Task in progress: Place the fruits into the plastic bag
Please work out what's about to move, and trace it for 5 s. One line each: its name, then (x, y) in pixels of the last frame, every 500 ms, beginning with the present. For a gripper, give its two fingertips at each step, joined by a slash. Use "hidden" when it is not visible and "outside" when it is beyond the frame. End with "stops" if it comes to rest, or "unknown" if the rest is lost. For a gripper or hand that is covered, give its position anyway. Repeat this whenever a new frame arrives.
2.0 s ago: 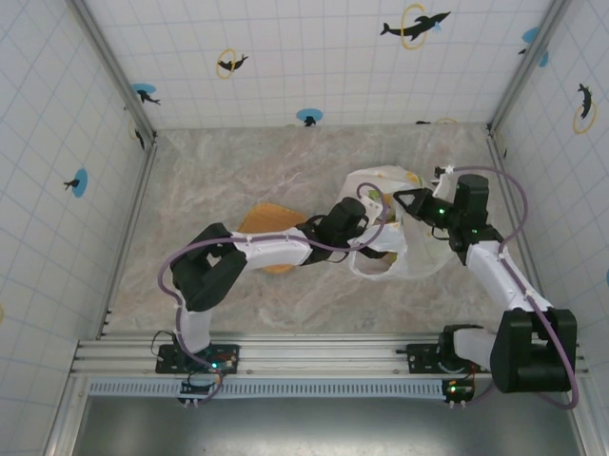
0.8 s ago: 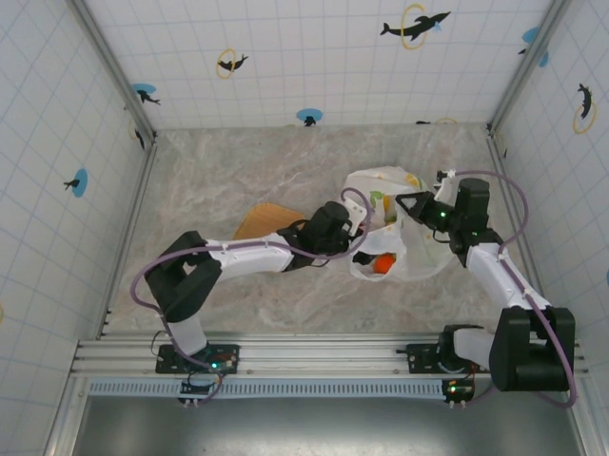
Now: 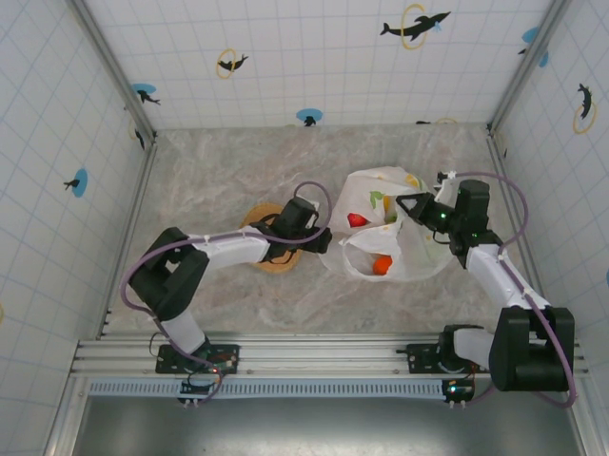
white plastic bag: (391, 226) (391, 226) (392, 226) (392, 227) (393, 227) (394, 227) (394, 228) (391, 207) (387, 185) (374, 192) (361, 217)
red fruit: hidden hidden hidden hidden hidden hidden hidden hidden (385, 211) (376, 219) (360, 227)
green fruit: hidden hidden hidden hidden hidden hidden hidden hidden (369, 198) (358, 208) hidden
robot's left gripper: (305, 232)/(330, 237) (310, 239)/(330, 243) (315, 239)/(336, 244) (318, 243)/(336, 246) (324, 248)/(333, 250) (331, 244)/(332, 244) (333, 239)/(333, 239) (340, 215)/(340, 215) (346, 179)/(346, 179) (326, 170)/(326, 170) (329, 190)/(329, 190)
robot's right gripper: (397, 198)/(397, 198) (397, 199)/(397, 199) (397, 202)/(397, 202) (397, 202)/(397, 202) (397, 203)/(397, 203) (398, 203)/(398, 203) (398, 206)/(398, 206) (412, 180)/(412, 180) (439, 149)/(439, 149) (428, 160)/(428, 160) (412, 190)/(412, 190)

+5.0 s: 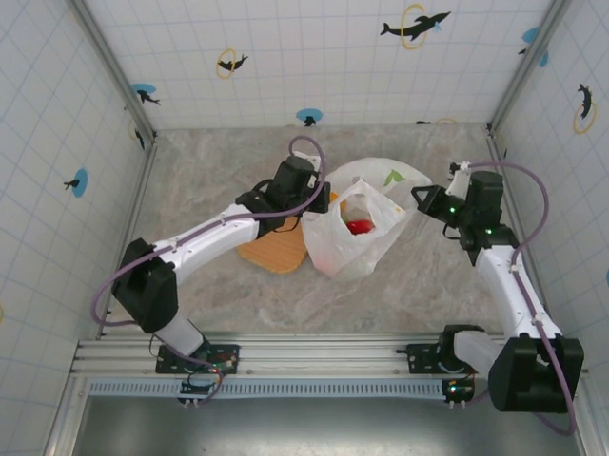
white plastic bag: (361, 217) (364, 213) (368, 210) (372, 207) (367, 209) (361, 212) stops
red fruit: (360, 227) (357, 224) (355, 220) (353, 217) (351, 216) stops
robot's left gripper: (328, 190)/(328, 190) (332, 185)/(332, 185) (318, 178)/(318, 178) (314, 191)/(314, 191) (295, 198)/(311, 197) (255, 190)/(285, 189) (194, 230)/(227, 219) (173, 248)/(204, 236) (174, 248)/(206, 239) (178, 242)/(209, 235) (179, 242)/(210, 235)
robot's right gripper: (412, 190)/(412, 190) (439, 160)/(439, 160) (445, 154)/(445, 154) (427, 169)/(427, 169) (412, 184)/(424, 189) (438, 149)/(468, 156) (446, 226)/(477, 243) (444, 248)/(474, 264) (434, 239)/(467, 251) (435, 228)/(468, 238) (429, 231)/(463, 238)

